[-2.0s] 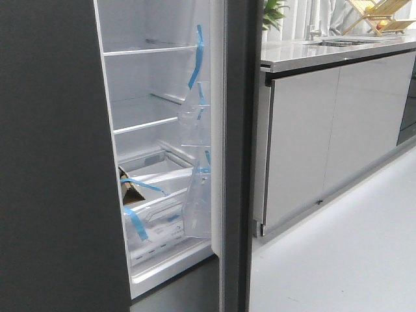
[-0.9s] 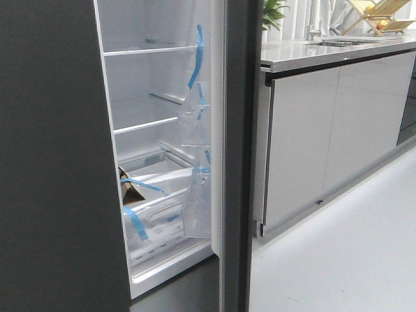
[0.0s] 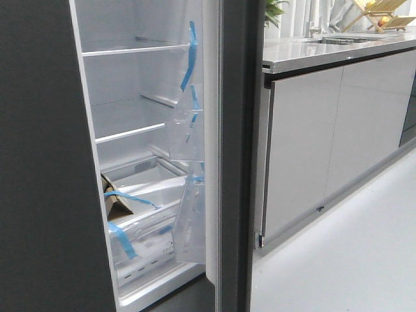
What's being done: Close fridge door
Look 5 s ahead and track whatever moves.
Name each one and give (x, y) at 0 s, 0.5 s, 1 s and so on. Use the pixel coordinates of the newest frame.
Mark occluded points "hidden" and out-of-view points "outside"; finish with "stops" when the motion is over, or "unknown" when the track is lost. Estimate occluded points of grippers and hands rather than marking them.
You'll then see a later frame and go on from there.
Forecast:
dark grey fridge door: (224, 155) (232, 157) (239, 158) (247, 157) (256, 155) (263, 156) (272, 158) (279, 158) stops

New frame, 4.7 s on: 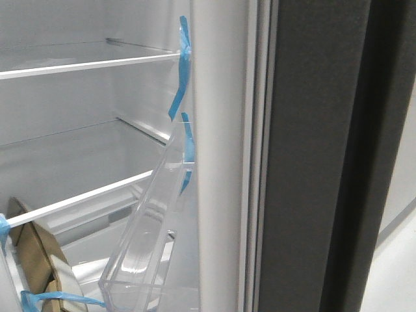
dark grey fridge door: (281, 159) (281, 159) (281, 159) (281, 159) (281, 159) (244, 157) (201, 156) (170, 153) (146, 151) (137, 154) (129, 154)

